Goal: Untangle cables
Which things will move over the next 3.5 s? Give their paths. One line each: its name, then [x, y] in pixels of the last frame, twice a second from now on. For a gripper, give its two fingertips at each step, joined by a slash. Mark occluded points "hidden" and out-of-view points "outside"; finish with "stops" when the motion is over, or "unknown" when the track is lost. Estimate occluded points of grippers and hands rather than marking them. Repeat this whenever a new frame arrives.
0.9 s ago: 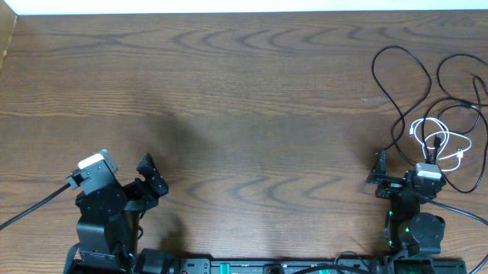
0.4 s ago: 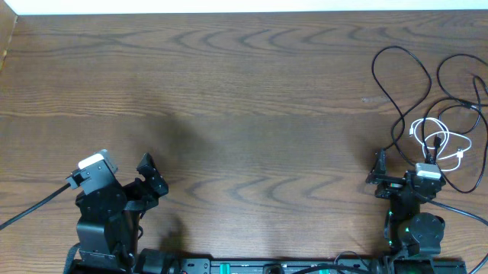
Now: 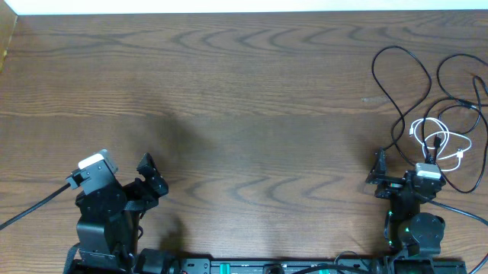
robot's left gripper: [107, 173]/[149, 155] [107, 173]/[149, 155] [106, 178]/[149, 160] [114, 176]/[151, 160] [123, 153]/[163, 147] [129, 152]/[170, 148] [135, 156]/[174, 153] [135, 156]/[174, 153]

